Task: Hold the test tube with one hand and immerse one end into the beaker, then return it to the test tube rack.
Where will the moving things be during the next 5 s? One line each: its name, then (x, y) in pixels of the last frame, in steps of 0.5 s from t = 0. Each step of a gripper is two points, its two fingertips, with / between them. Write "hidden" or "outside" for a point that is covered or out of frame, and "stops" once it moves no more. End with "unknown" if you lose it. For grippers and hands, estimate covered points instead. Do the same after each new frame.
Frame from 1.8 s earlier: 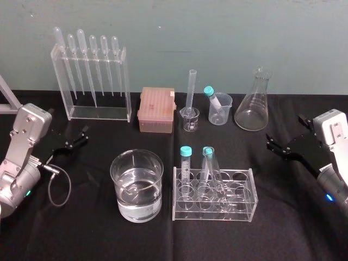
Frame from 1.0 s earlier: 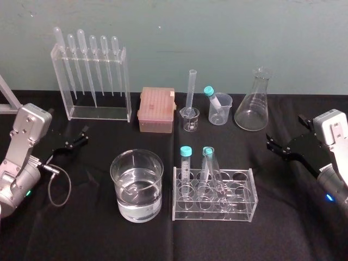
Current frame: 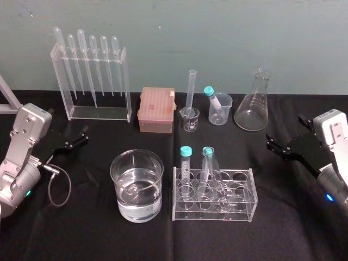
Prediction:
robot's right gripper: (267, 131)/(298, 116) (280, 114)/(313, 100) (269, 88)/(305, 69) (219, 82)/(251, 55) (191, 98)/(221, 66) (180, 109)/(211, 78) (174, 120)/(204, 93) (174, 132)/(205, 107) (181, 140)/(213, 116) (188, 150)/(219, 127) (186, 153)/(216, 132)

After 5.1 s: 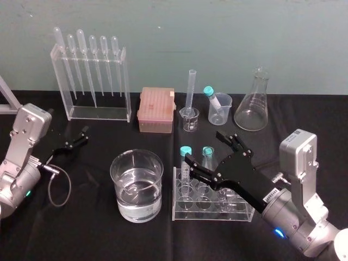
clear glass test tube: (216, 180) (216, 180) (216, 180) (216, 180) (216, 180) (217, 178) (218, 176) (219, 173) (221, 161) (220, 144) (217, 140)
robot's right gripper: (185, 153)/(215, 132) (183, 157)/(212, 137) (183, 158)/(212, 137) (183, 158)/(212, 137) (186, 154)/(208, 139) (195, 150)/(202, 145) (195, 150)/(202, 145) (198, 143)/(205, 138) (202, 128)/(209, 124) (202, 107)/(209, 102) (200, 105)/(207, 101)

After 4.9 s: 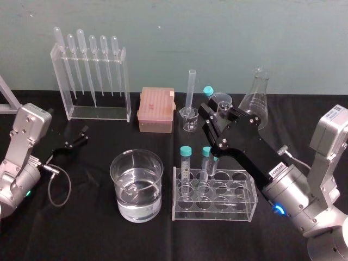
clear glass test tube: (217, 139) (217, 142) (217, 142) (217, 142) (217, 142) (217, 142) (217, 140) (210, 109) (189, 117) (167, 124) (145, 132)
robot's right gripper: (201, 104)/(208, 99) (201, 106)/(208, 102) (201, 106)/(208, 102) (201, 106)/(208, 102) (201, 106)/(208, 102) (201, 106)/(208, 102) (201, 105)/(209, 100) (190, 70)/(197, 64) (159, 64)/(165, 59) (132, 79)/(137, 73) (119, 101)/(123, 95)

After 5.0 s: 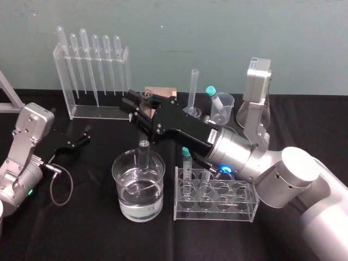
clear glass test tube: (145, 132) (139, 145) (135, 157) (138, 162) (142, 163) stops
robot's right gripper: (119, 101)/(123, 95) (113, 115)/(117, 109) (111, 129)/(115, 124) (115, 136)/(119, 131) (118, 136)/(122, 131) stops

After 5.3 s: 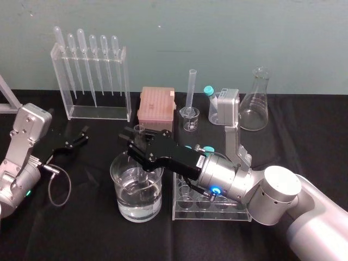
clear glass test tube: (142, 163) (142, 163) (142, 163) (142, 163) (142, 163) (142, 163) (142, 163) (142, 163) (142, 163) (141, 158) (138, 149)
robot's right gripper: (118, 136)/(122, 131) (118, 136)/(122, 131) (118, 136)/(122, 131) (118, 136)/(122, 131) (118, 136)/(122, 131) (118, 136)/(122, 131) (118, 136)/(122, 131) (118, 136)/(122, 131) (118, 136)/(122, 131) (118, 136)/(122, 131) (112, 126)/(116, 120)

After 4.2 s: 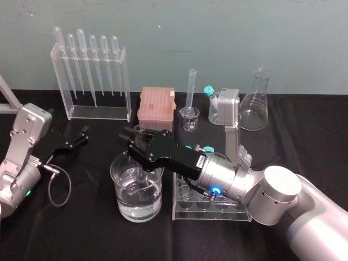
clear glass test tube: (142, 163) (140, 155) (138, 146) (138, 138) (165, 143) (190, 148) (211, 150) (232, 152) (235, 151) (230, 153) (224, 157)
robot's right gripper: (118, 136)/(122, 131) (117, 135)/(122, 130) (109, 119)/(113, 113) (107, 110)/(112, 102) (131, 105)/(137, 97) (165, 120)/(172, 113) (196, 124)/(203, 118) (212, 121)/(219, 115) (216, 118)/(223, 113) (205, 120)/(211, 115) (200, 126)/(205, 121)

